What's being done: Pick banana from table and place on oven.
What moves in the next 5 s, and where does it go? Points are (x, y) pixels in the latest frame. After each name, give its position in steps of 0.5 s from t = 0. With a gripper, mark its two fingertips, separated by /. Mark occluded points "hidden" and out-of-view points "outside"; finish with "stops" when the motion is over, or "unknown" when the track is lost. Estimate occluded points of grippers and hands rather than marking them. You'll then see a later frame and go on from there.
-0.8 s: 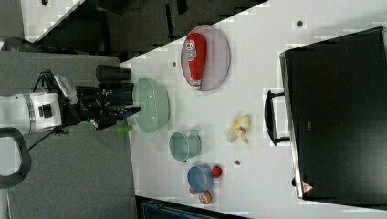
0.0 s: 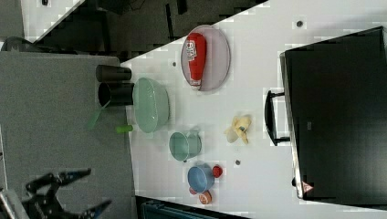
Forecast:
peeled plush banana: (238, 129) (238, 129) (238, 129) (240, 129) (242, 129) (238, 129) (214, 128) (188, 129) (157, 135) (198, 134) (273, 130)
black robot gripper: (91, 171)/(111, 201) (144, 147)/(162, 172) (195, 124)/(209, 145) (210, 125)/(221, 142) (225, 126)/(233, 138) (233, 127)/(238, 135) (210, 127)/(215, 135) (184, 128)/(188, 137) (149, 132)/(155, 145) (188, 133)/(194, 145) (262, 131)/(268, 142)

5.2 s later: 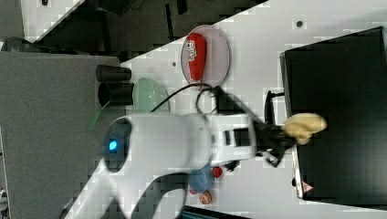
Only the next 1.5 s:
peeled plush banana: (303, 128) (312, 127) stops
black robot gripper: (291, 130)/(298, 141) (308, 130)/(317, 142) (294, 132)/(300, 140) (287, 133)/(291, 139)

